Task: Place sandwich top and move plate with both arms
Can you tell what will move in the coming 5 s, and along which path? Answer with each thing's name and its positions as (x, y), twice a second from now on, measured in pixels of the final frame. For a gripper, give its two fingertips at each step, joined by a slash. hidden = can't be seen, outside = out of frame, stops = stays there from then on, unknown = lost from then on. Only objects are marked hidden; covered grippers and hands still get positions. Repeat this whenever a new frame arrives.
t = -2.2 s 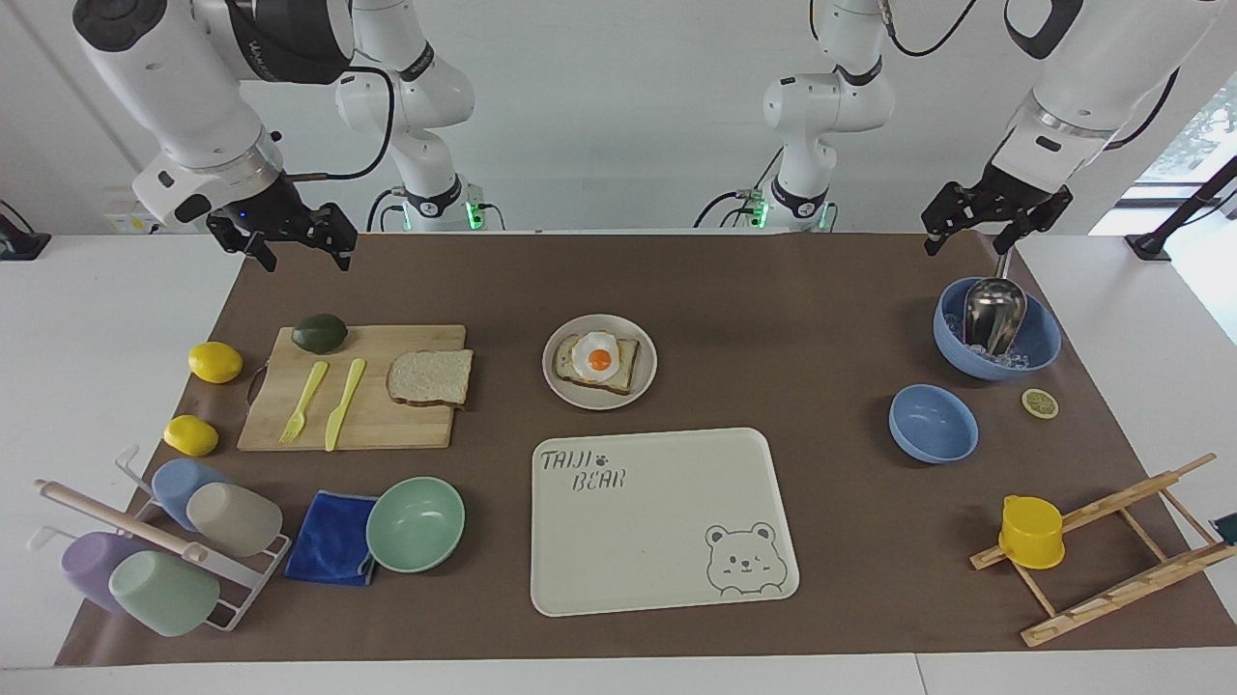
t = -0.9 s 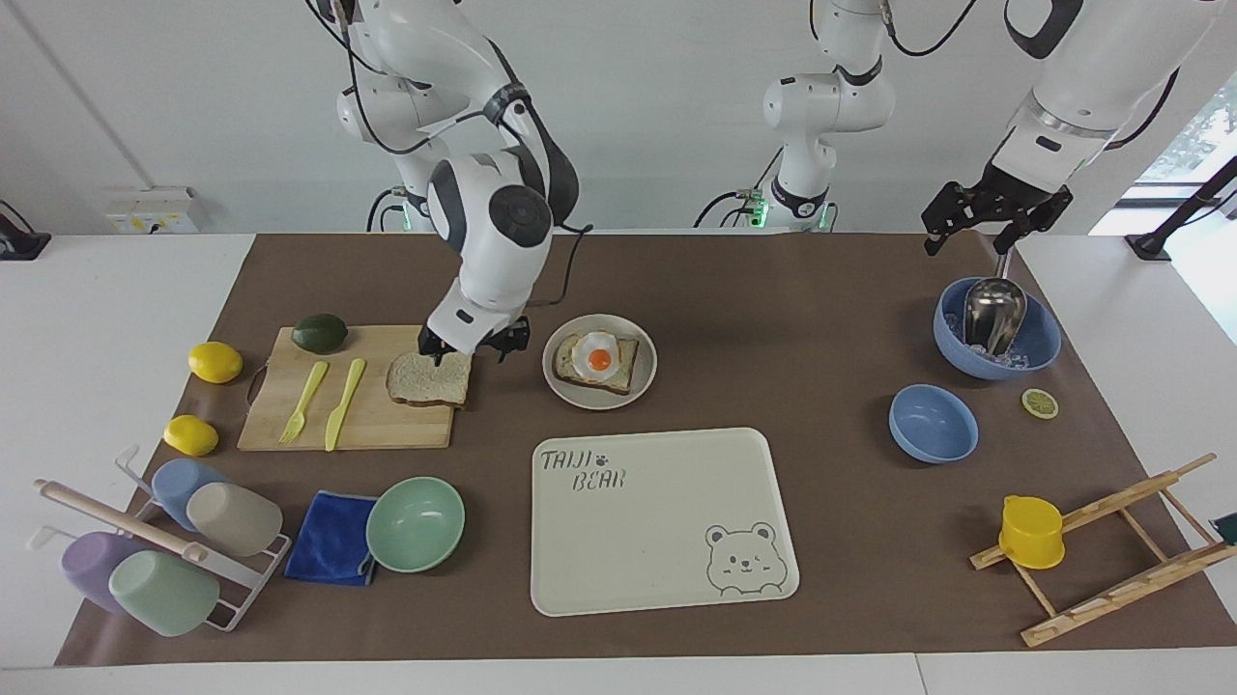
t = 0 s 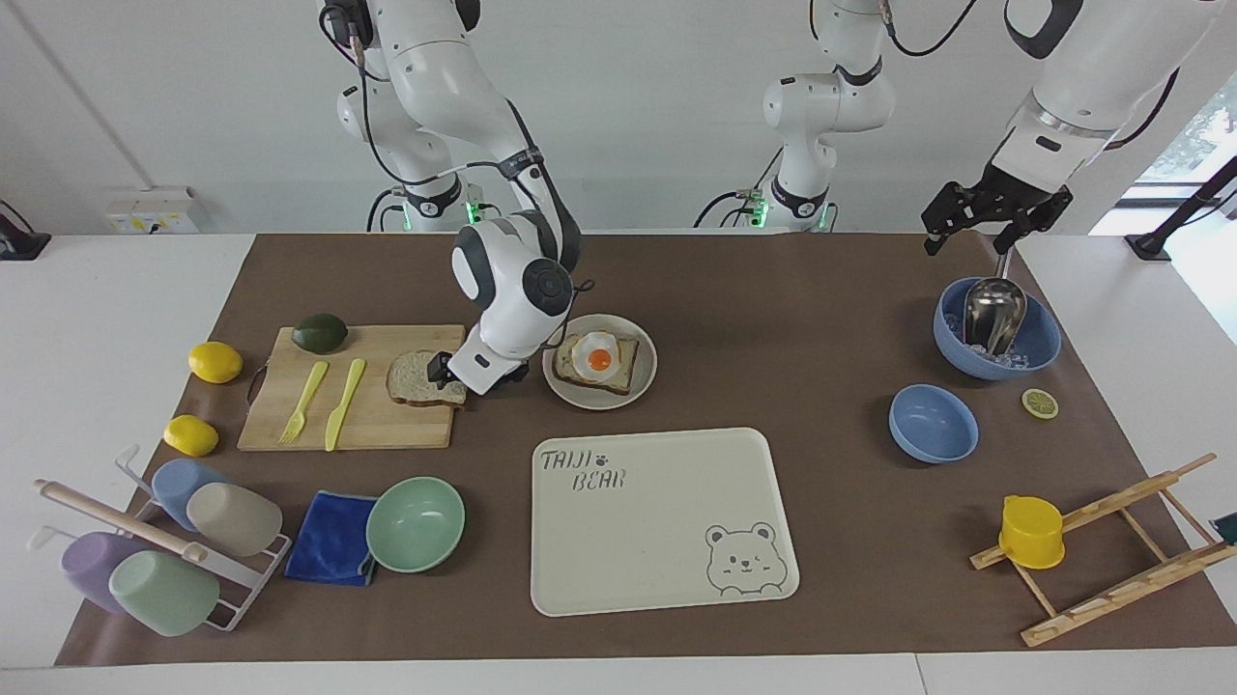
top bread slice: (431, 376) (429, 376) (428, 376) (453, 368) (552, 341) (573, 350) (583, 354) stops
robot's left gripper: (934, 250)/(998, 248) (934, 250)/(998, 248) (934, 250)/(998, 248) (934, 250)/(998, 248) (934, 250)/(998, 248) (934, 250)/(998, 248) (933, 250)/(998, 248) (933, 250)/(997, 248) (933, 249)/(997, 247) (932, 248)/(996, 245) (850, 288)/(904, 288)
robot's right gripper: (438, 379)/(485, 380) (434, 375)/(478, 378) (442, 375)/(462, 376) (463, 359)/(470, 360) (570, 323)/(574, 323) (591, 334)/(595, 334) (601, 337)/(605, 337) (605, 341)/(610, 341) (585, 342)/(628, 338) (420, 319)/(482, 322) (328, 264)/(395, 267)

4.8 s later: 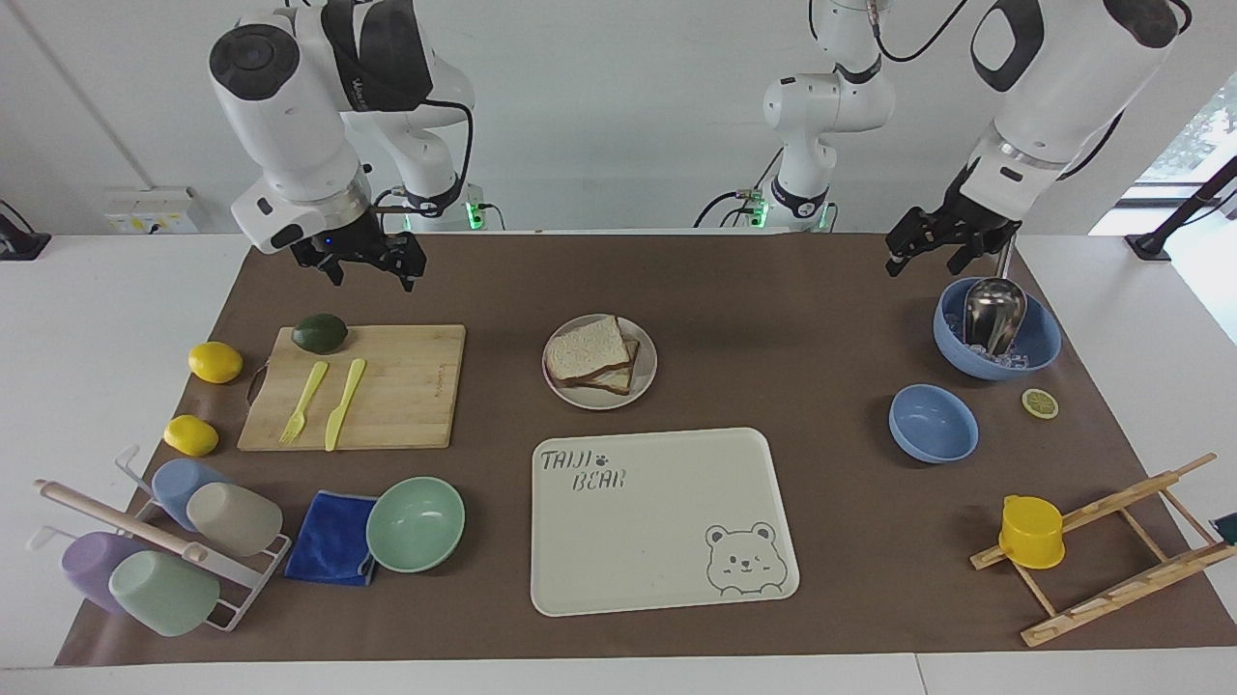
top bread slice: (588, 349) (588, 349) (588, 349) (588, 349) (588, 349) (588, 349) (589, 351) (590, 351) (639, 393) (664, 450) (676, 512)
round white plate: (599, 361) (599, 361) (599, 361) (599, 361) (599, 361) (599, 361) (599, 362) (599, 363) (653, 401) (677, 457) (687, 516)
bottom bread slice: (597, 363) (597, 363) (597, 363) (597, 363) (597, 363) (597, 363) (597, 364) (597, 365) (649, 402) (675, 457) (685, 516)
robot's left gripper: (895, 271)/(952, 269) (776, 306)/(827, 308) (696, 342)/(744, 346) (658, 352)/(705, 359) (650, 359)/(689, 366) (651, 364)/(674, 367) (650, 364)/(657, 365) (652, 365)/(655, 365) (718, 387)/(720, 387) (736, 439)/(737, 438) (743, 491)/(745, 490)
robot's right gripper: (342, 280)/(408, 286) (313, 264)/(380, 267) (304, 266)/(371, 269) (280, 262)/(347, 265) (274, 259)/(341, 261) (258, 256)/(325, 260) stops

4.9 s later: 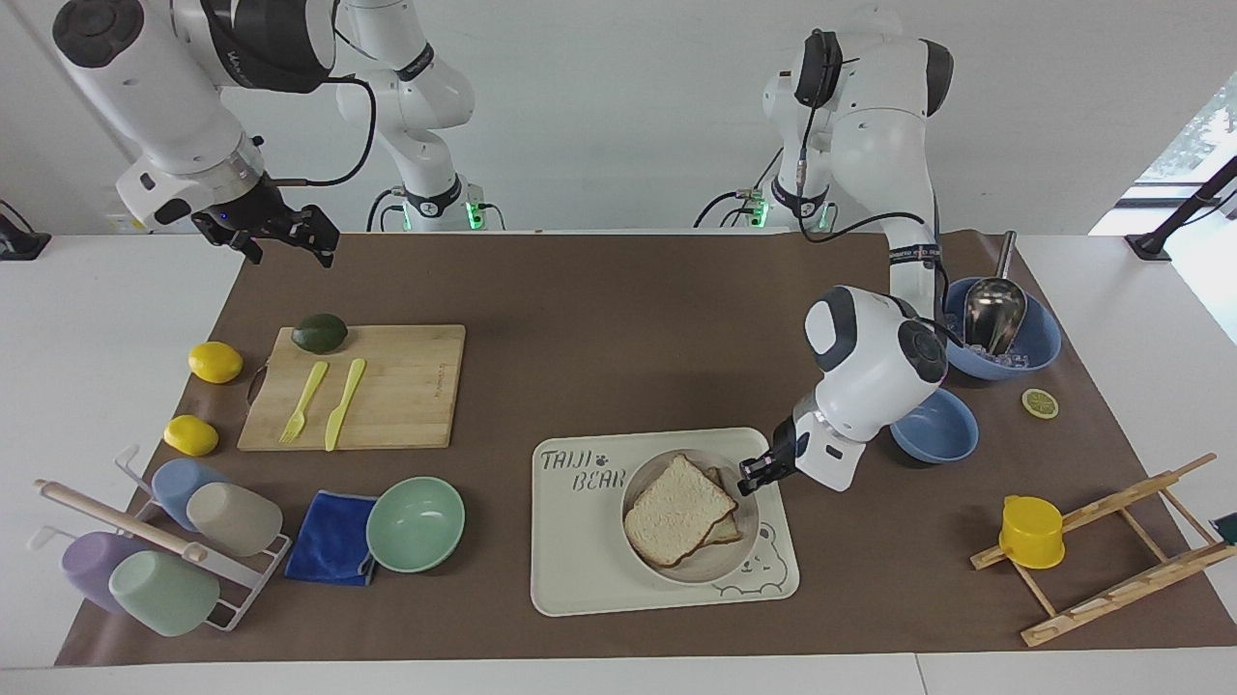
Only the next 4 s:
robot's left gripper: (745, 488)/(746, 488) (724, 493)/(726, 492) (734, 498)/(763, 487) (843, 435)/(886, 419) (902, 365)/(952, 348) (947, 287)/(1003, 273) (907, 244)/(966, 239) (918, 265)/(979, 260) (924, 261)/(985, 256)

